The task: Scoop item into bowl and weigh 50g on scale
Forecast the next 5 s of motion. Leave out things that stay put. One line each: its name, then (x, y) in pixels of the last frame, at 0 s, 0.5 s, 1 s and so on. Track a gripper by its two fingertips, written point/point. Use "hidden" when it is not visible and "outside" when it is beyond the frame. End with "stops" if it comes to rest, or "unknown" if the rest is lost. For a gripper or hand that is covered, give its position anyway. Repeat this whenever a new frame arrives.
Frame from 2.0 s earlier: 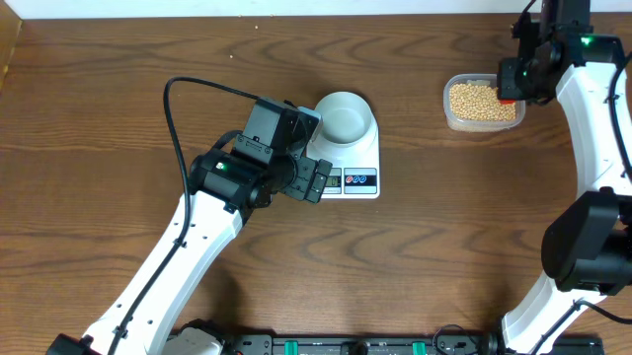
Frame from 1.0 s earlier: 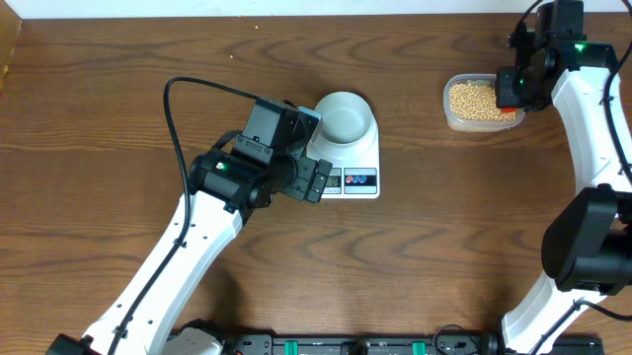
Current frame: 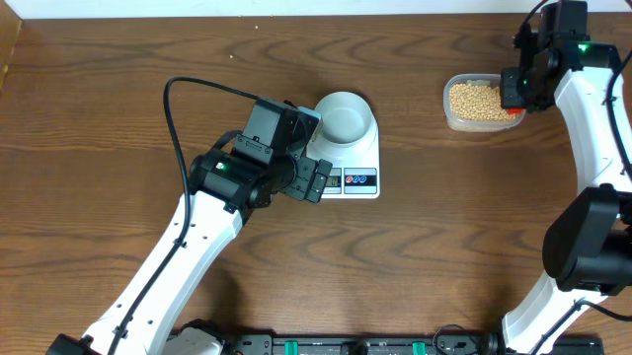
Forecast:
red measuring scoop: (515, 103) (516, 104) (509, 105) (499, 106) (493, 106) (491, 106) (489, 106) stops
robot's right gripper: (515, 96)/(515, 96) (518, 95)/(518, 95) (507, 103)/(507, 103) (496, 106)/(496, 106) (488, 107)/(488, 107) (486, 108)/(486, 108) (483, 109)/(483, 109) (482, 112)/(482, 112) (485, 118)/(485, 118) stops

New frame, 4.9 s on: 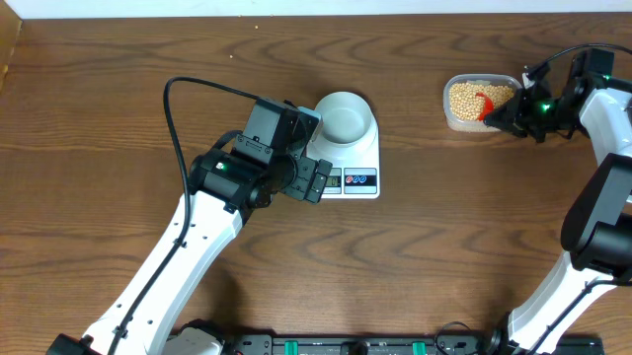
red measuring scoop: (486, 108) (485, 108) (485, 108) (486, 107) (488, 107) (490, 106) (491, 106) (493, 104) (493, 98) (492, 90) (474, 84)
robot's right gripper: (486, 120)/(486, 120) (485, 116)/(485, 116) (487, 116)/(487, 116) (484, 115)/(484, 115) (496, 116)/(496, 116) (499, 115)/(499, 115) (499, 115)/(499, 115) (503, 113)/(503, 113) (505, 109)/(505, 109) (510, 101)/(510, 101) (488, 95)/(488, 95)

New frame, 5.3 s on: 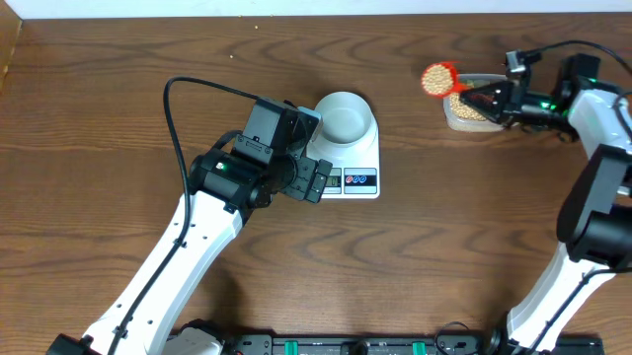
red measuring scoop: (445, 82) (401, 89) (370, 97) (361, 104) (351, 111) (349, 113) (351, 111) stops
robot's right gripper: (462, 95)/(462, 95) (410, 105)/(410, 105) (380, 106)/(380, 106) (371, 113)/(371, 113) (362, 121)/(362, 121) (362, 118)/(362, 118) (364, 118)/(364, 118) stops

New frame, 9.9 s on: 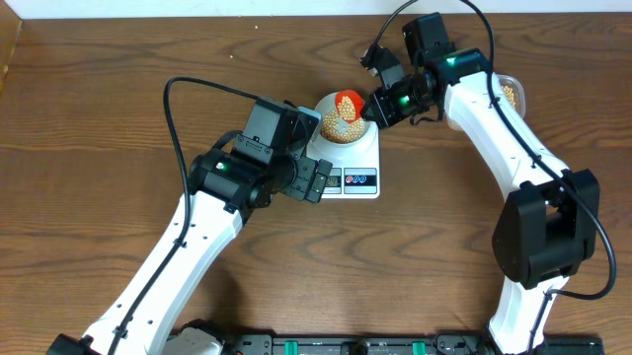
red measuring scoop: (353, 106) (353, 106) (357, 100) (352, 100) (354, 96) (357, 92) (373, 83) (459, 78) (509, 83) (510, 87) (499, 91)
robot's right gripper: (363, 114)/(363, 114) (363, 113)/(363, 113) (368, 108)/(368, 108) (363, 109)/(363, 109) (363, 110)/(363, 110) (362, 109)/(362, 109) (383, 92)/(383, 92) (476, 84)/(476, 84) (517, 93)/(517, 93) (514, 96)/(514, 96) (505, 110)/(505, 110)

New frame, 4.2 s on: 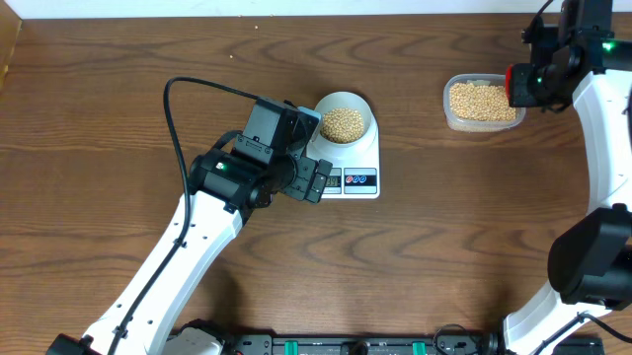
red measuring scoop: (516, 85) (505, 88) (494, 92) (483, 96) (475, 98) (470, 101) (475, 102) (479, 101) (483, 98) (488, 96) (487, 89)
robot's right gripper: (518, 92)/(518, 92) (511, 101)/(511, 101) (500, 107)/(500, 107) (486, 103)/(486, 103) (478, 109)/(478, 109) (469, 107)/(469, 107) (485, 108)/(485, 108) (478, 112)/(478, 112) (492, 110)/(492, 110) (502, 105)/(502, 105) (501, 99)/(501, 99)

